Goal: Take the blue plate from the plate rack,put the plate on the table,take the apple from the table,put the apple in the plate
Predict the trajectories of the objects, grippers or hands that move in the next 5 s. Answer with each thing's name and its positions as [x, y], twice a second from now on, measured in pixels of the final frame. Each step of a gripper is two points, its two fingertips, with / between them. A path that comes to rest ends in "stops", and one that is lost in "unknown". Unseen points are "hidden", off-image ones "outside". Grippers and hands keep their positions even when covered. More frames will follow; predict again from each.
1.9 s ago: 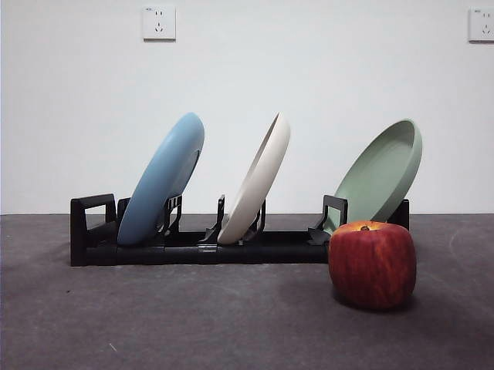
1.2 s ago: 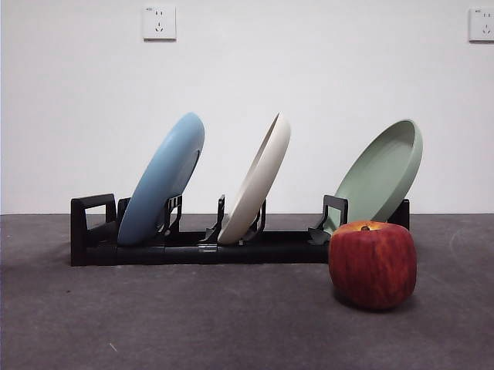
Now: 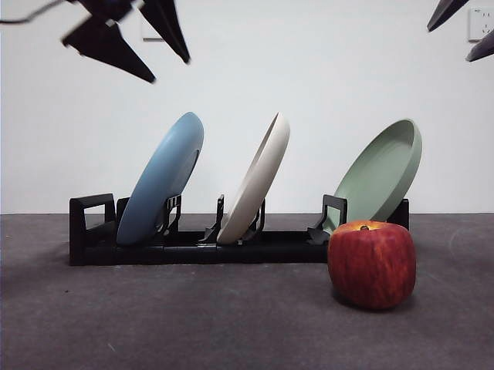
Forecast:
blue plate: [161, 179] [161, 177] [171, 80] [118, 18] [101, 85] [117, 194] [170, 277] [174, 293] stops
red apple: [372, 264] [372, 264] [372, 264] [372, 264] [372, 264] [372, 264] [372, 264] [372, 264] [372, 263] [366, 245] [294, 209]
left gripper: [154, 81]/[188, 62] [174, 136]/[201, 131] outside outside outside [164, 181]/[171, 197] [228, 273]/[240, 290] [238, 97]/[314, 115] outside outside outside
right gripper: [429, 30]/[468, 60] [429, 31]/[468, 61] [430, 31]/[468, 61] [431, 33]/[470, 63] [432, 34]/[471, 64] [433, 35]/[472, 65] [431, 36]/[471, 66] [377, 52]/[438, 98] [325, 191]/[402, 198] [321, 235]/[400, 219] [246, 228]/[328, 213]

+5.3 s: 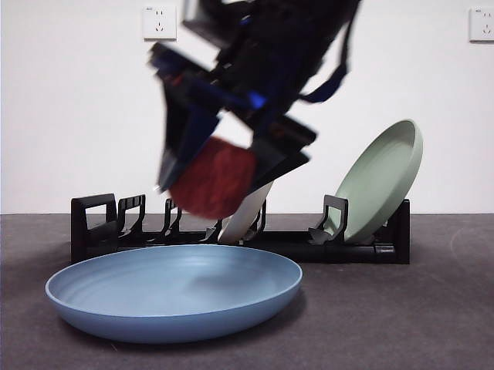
red apple: [212, 178] [185, 255] [175, 258] [171, 258] stops
left gripper: outside outside outside outside outside [55, 18]/[60, 10] [42, 46]/[47, 38] [29, 75]/[35, 66] outside outside outside
right gripper: [161, 190]/[245, 191] [138, 274]/[222, 261] [146, 224]/[235, 228] [257, 14]/[337, 46] outside [413, 64]/[417, 72] [413, 80]/[417, 88] [413, 96]/[418, 104] stops

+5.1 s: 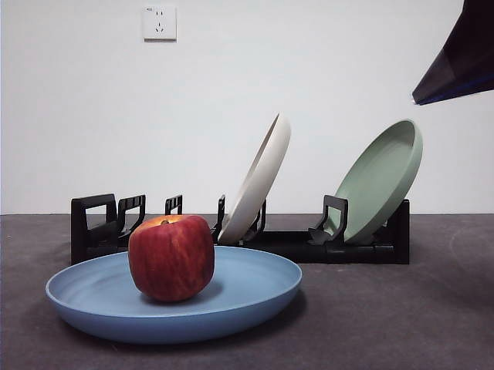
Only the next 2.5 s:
right gripper: [413, 96]/[418, 104] [450, 102]/[455, 110] outside outside outside outside

